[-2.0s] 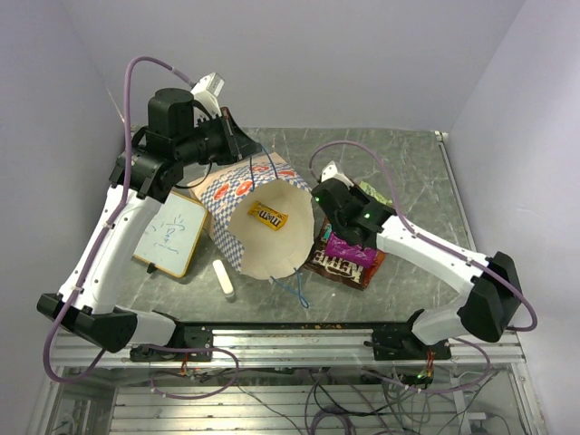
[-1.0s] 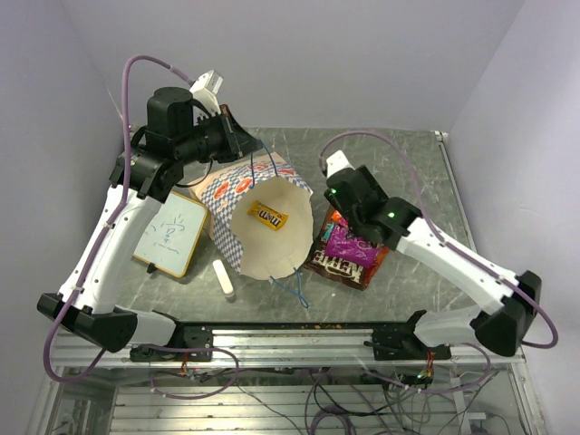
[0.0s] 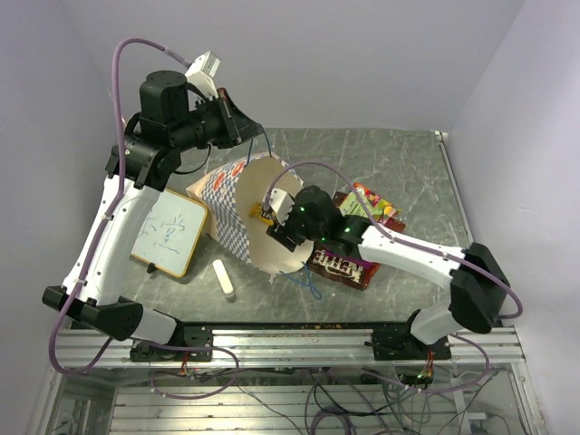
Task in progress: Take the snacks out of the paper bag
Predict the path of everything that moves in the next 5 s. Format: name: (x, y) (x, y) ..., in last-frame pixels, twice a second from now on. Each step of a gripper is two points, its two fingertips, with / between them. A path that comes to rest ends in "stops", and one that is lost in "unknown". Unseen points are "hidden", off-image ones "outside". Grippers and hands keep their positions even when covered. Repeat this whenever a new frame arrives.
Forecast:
checkered paper bag: (253, 212) (251, 209) (250, 207) (253, 207) (261, 204) (270, 199) (266, 204) (262, 195) (251, 166) (273, 186) (274, 195)
yellow M&M's packet: (266, 216) hidden hidden hidden hidden (285, 234) (285, 224) (285, 192) hidden (265, 194) (267, 208)
robot's left gripper: (262, 128)/(262, 128) (255, 133)/(255, 133) (261, 144)/(261, 144) (261, 146)/(261, 146) (260, 146)/(260, 146) (260, 142)/(260, 142) (256, 129)/(256, 129) (245, 107)/(245, 107) (236, 94)/(236, 94) (262, 135)/(262, 135) (249, 160)/(249, 160)
robot's right gripper: (275, 236)/(284, 218) (261, 224)/(269, 209) (253, 221)/(266, 202) (260, 218)/(274, 203) (268, 217)/(273, 212) (270, 226)/(275, 221) (277, 227)/(282, 222) (286, 179)/(293, 173) (300, 155)/(308, 149) (278, 192)/(284, 183) (284, 216)/(288, 205)

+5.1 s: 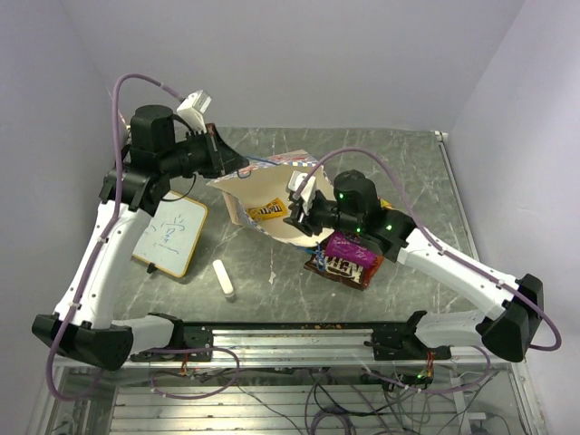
checkered paper bag: (275, 197) (275, 200) (271, 213) (269, 221) (266, 216) (260, 208) (255, 207) (260, 208) (262, 209) stops
yellow M&M's packet: (267, 210) (270, 211) (275, 214) hidden hidden hidden (234, 212) (240, 221) (235, 230) hidden hidden
robot's left gripper: (248, 161)/(248, 161) (244, 176)/(244, 176) (236, 160)/(236, 160) (244, 171)/(244, 171) (247, 174)/(247, 174) (246, 174)/(246, 174) (245, 174)/(245, 174) (244, 179)/(244, 179) (247, 183)/(247, 183) (247, 187)/(247, 187) (242, 179)/(242, 179)
robot's right gripper: (284, 219)/(288, 208) (281, 233)/(284, 224) (246, 246)/(248, 238) (257, 244)/(263, 231) (253, 238)/(260, 220) (258, 224)/(262, 214) (256, 217)/(257, 216) (252, 214)/(253, 209) (236, 239)/(240, 218) (235, 219)/(236, 214) (249, 215)/(250, 214)

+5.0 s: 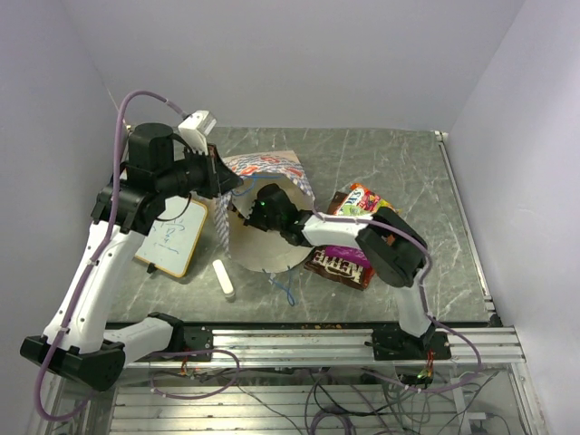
checkered paper bag: (265, 210) (270, 207) (272, 205) (260, 207) (249, 183) stops
yellow M&M's packet: hidden hidden (259, 235) (243, 204) (277, 152) (332, 152) hidden hidden (373, 206) stops
robot's left gripper: (242, 180)/(242, 180) (245, 165)/(245, 165) (244, 136)/(244, 136) (248, 120)/(248, 120) (225, 103)/(225, 103) (211, 99)/(216, 95) (199, 96)/(217, 85) (185, 93)/(208, 81) (178, 112)/(203, 99) (162, 118)/(189, 111) (146, 120)/(176, 114)
robot's right gripper: (248, 215)/(249, 213) (260, 227)/(261, 226) (261, 238)/(262, 237) (244, 204)/(245, 203) (278, 154)/(279, 153) (354, 178)/(355, 178) (367, 192)/(368, 192) (362, 199)/(375, 192) (364, 170)/(404, 162) (433, 156)/(475, 160) (447, 155)/(487, 164)

